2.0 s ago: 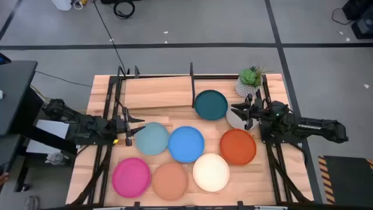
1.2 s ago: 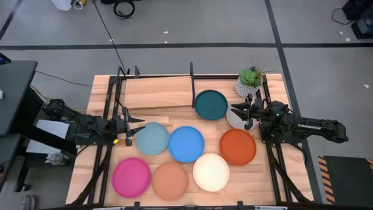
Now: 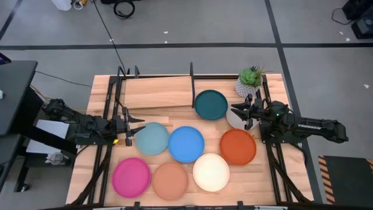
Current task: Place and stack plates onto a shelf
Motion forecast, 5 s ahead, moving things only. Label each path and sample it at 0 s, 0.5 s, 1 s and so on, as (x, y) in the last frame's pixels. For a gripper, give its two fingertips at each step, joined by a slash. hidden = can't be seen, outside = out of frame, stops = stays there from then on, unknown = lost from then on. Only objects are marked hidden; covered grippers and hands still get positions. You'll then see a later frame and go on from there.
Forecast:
dark teal plate: (211, 105) (211, 105) (211, 105) (211, 105) (211, 105) (212, 104) (207, 98) (198, 88) (189, 82) (181, 85) (173, 88)
robot's left gripper: (145, 121)/(146, 126) (143, 118)/(144, 124) (137, 122)/(136, 128) (143, 120)/(142, 125) (145, 126)/(145, 132) (147, 124)/(147, 130) (146, 123)/(146, 129) (146, 123)/(146, 129) (147, 115)/(148, 120) (143, 112)/(144, 118) (143, 113)/(144, 118)
robot's right gripper: (231, 109)/(231, 105) (232, 107)/(232, 104) (224, 111)/(224, 108) (216, 122)/(216, 117) (211, 123)/(211, 116) (213, 118)/(213, 118) (212, 113)/(212, 112) (207, 96)/(208, 95) (190, 100)/(190, 99) (177, 105)/(176, 104) (177, 102)/(177, 102)

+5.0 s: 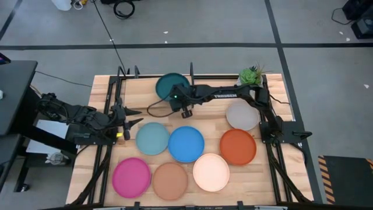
blue plate: (186, 144) (186, 144) (186, 144) (186, 144) (186, 144) (186, 144) (187, 143) (185, 137) (177, 122) (172, 109) (173, 100)
robot's left gripper: (143, 113)/(144, 118) (143, 114)/(144, 119) (151, 132)/(150, 137) (162, 143)/(162, 148) (173, 148)/(171, 153) (173, 150)/(170, 154) (173, 149)/(170, 154) (173, 146)/(173, 147) (166, 139)/(166, 139) (165, 120)/(165, 121) (169, 103)/(169, 103)
robot's right gripper: (177, 102)/(177, 102) (179, 106)/(178, 104) (181, 115)/(180, 109) (193, 131)/(193, 125) (201, 132)/(201, 125) (203, 130)/(204, 123) (204, 131)/(205, 125) (205, 134)/(206, 127) (205, 132)/(206, 126) stops

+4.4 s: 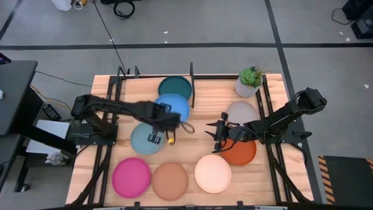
blue plate: (171, 110) (173, 101) (175, 93) (175, 89) stops
light teal plate: (147, 138) (147, 138) (147, 138) (147, 138) (147, 138) (147, 138) (152, 134) (149, 111) (145, 88) (142, 82) (139, 89)
robot's left gripper: (164, 125)/(164, 125) (169, 105)/(169, 105) (170, 101)/(169, 104) (168, 120)/(168, 125) (163, 137)/(166, 141) (161, 141)/(164, 145) (161, 145)/(161, 145) (155, 127)/(155, 127) (150, 103)/(150, 103) (146, 95)/(146, 95) (144, 102)/(144, 102)
robot's right gripper: (205, 131)/(206, 124) (204, 130)/(206, 124) (204, 130)/(206, 124) (205, 130)/(206, 124) (203, 123)/(204, 117) (202, 122)/(203, 116) (202, 123)/(202, 117) (202, 124)/(203, 118) (202, 125)/(203, 119) stops

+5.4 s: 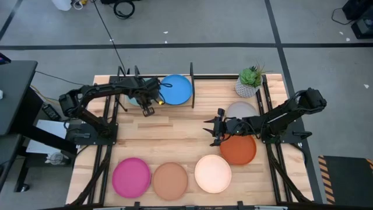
magenta plate: (131, 177) (131, 177) (131, 177) (131, 177) (131, 177) (131, 177) (131, 177) (131, 177) (131, 177) (132, 170) (140, 155)
robot's left gripper: (147, 104)/(148, 105) (147, 105)/(149, 108) (151, 127)/(152, 131) (145, 158)/(147, 163) (146, 170)/(149, 174) (147, 185)/(151, 187) (143, 190)/(147, 192) (143, 188)/(147, 190) (145, 186)/(148, 188) (141, 187)/(141, 187) (146, 170)/(146, 170)

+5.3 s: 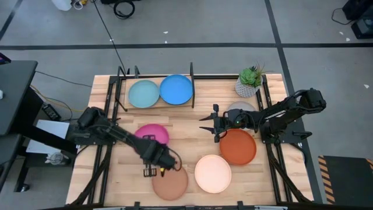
magenta plate: (152, 141) (161, 120) (170, 98) (177, 86) (178, 87) stops
tan plate: (170, 181) (170, 181) (170, 181) (170, 181) (170, 181) (170, 181) (170, 181) (170, 181) (169, 179) (164, 169) (155, 133)
robot's left gripper: (149, 157)/(149, 157) (155, 137)/(155, 137) (163, 112)/(163, 112) (171, 101)/(171, 101) (171, 100)/(171, 101) (172, 118)/(171, 123) (174, 156)/(173, 161) (173, 159)/(173, 164) (171, 161)/(171, 165) (165, 154)/(165, 154) (149, 112)/(149, 112)
robot's right gripper: (199, 127)/(199, 121) (201, 131)/(201, 124) (203, 134)/(203, 128) stops

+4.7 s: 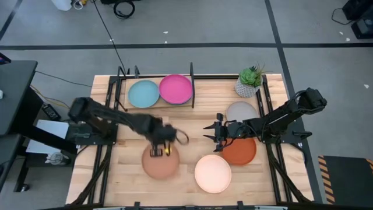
tan plate: (161, 160) (151, 116) (140, 96) (141, 96) stops
robot's left gripper: (161, 140)/(161, 140) (147, 99)/(147, 99) (137, 80)/(137, 80) (138, 80)/(138, 80) (135, 78)/(135, 78) (133, 77)/(133, 77) (133, 76)/(136, 80) (165, 104)/(164, 109) (177, 132)/(176, 137) (174, 145)/(173, 150) (170, 146)/(169, 152)
robot's right gripper: (203, 135)/(203, 129) (203, 135)/(203, 129) (203, 135)/(203, 129) (202, 130)/(202, 124) (201, 130)/(202, 124) (201, 131)/(201, 124) (201, 131)/(201, 124) (202, 129)/(203, 123) (211, 137)/(212, 132) (225, 162)/(225, 156) (240, 169)/(240, 163)

